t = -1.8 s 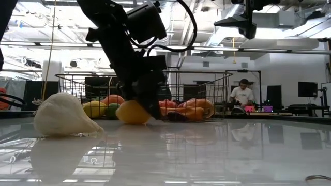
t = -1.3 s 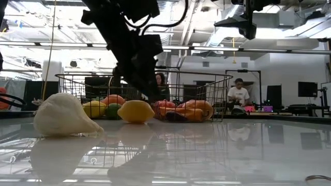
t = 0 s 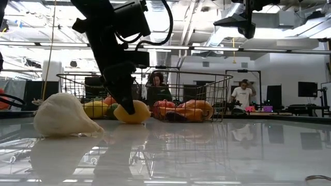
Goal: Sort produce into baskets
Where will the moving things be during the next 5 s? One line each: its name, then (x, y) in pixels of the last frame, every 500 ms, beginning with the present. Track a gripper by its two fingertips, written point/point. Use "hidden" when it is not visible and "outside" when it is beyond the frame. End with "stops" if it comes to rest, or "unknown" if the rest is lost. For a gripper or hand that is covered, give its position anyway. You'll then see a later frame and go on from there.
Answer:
yellow lemon: (132, 112) (134, 68) (108, 78) (89, 96) stops
dark red apple: hidden hidden hidden hidden hidden hidden hidden hidden (80, 83) (111, 44) (107, 64)
robot's left gripper: (129, 113)/(132, 114) (131, 82)/(134, 76) (94, 62)/(104, 63) (94, 68)/(106, 63) (59, 84)/(76, 81) (56, 92)/(75, 93) (51, 105)/(72, 108) (49, 108)/(68, 109) (69, 86)/(83, 77) (104, 45)/(116, 34) (99, 65)/(112, 60)
robot's right gripper: (213, 0)/(215, 25) outside/(216, 22) (214, 1)/(216, 24) (213, 3)/(216, 25) (213, 3)/(216, 25) (214, 0)/(216, 24) (214, 1)/(216, 24) (214, 1)/(216, 24) (212, 7)/(215, 27) (206, 18)/(211, 35) (188, 21)/(193, 39)

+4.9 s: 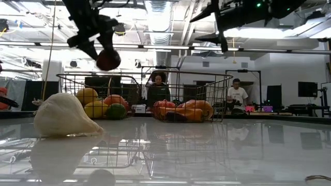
dark red apple: (108, 60) (104, 82) (106, 98) (118, 106) (121, 107) stops
white garlic bulb: (64, 116) (64, 116) (64, 116) (64, 116) (64, 116) (64, 116) (64, 116) (64, 116) (79, 115) (94, 115) (91, 115)
robot's left gripper: (102, 61)/(114, 57) (96, 68)/(110, 62) (96, 52)/(98, 31) (80, 38)/(85, 13) (88, 46)/(92, 15) (81, 54)/(70, 13) (87, 71)/(83, 44) (75, 102)/(66, 89) (63, 118)/(48, 109) (80, 116)/(75, 107) (104, 100)/(95, 90)
robot's right gripper: (191, 20)/(195, 38) (187, 19)/(193, 36) (192, 25)/(199, 39) (188, 16)/(192, 32) (190, 13)/(192, 30) (196, 12)/(196, 30) (206, 9)/(205, 27) (215, 12)/(215, 28) stops

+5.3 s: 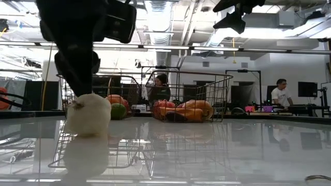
white garlic bulb: (88, 115) (94, 115) (89, 116) (115, 87) (139, 67) (152, 80) (166, 94) (177, 105) stops
robot's left gripper: (88, 103)/(88, 86) (83, 112)/(94, 97) (86, 132)/(101, 123) (78, 124)/(86, 116) (147, 69)/(156, 56) (167, 56)/(179, 44) (167, 41)/(179, 26) (147, 30)/(152, 17) (117, 28)/(119, 17) (103, 22)/(102, 16) (91, 20)/(91, 20)
robot's right gripper: (214, 12)/(214, 28) (212, 9)/(212, 26) (213, 11)/(214, 28) (214, 11)/(213, 28) (213, 14)/(214, 29) (213, 13)/(214, 29) outside/(225, 17) (251, 9)/(249, 28) (275, 7)/(272, 27) (271, 9)/(266, 31) (268, 16)/(266, 29)

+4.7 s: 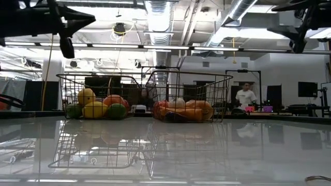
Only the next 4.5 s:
robot's left gripper: (96, 19)/(96, 17) (92, 24)/(92, 24) (92, 27)/(92, 27) (92, 29)/(92, 29) (94, 50)/(94, 50) (93, 53)/(93, 53) stops
robot's right gripper: (270, 11)/(266, 31) (267, 20)/(265, 29) (258, 26)/(256, 31) (258, 25)/(257, 30) (256, 53)/(255, 57) stops

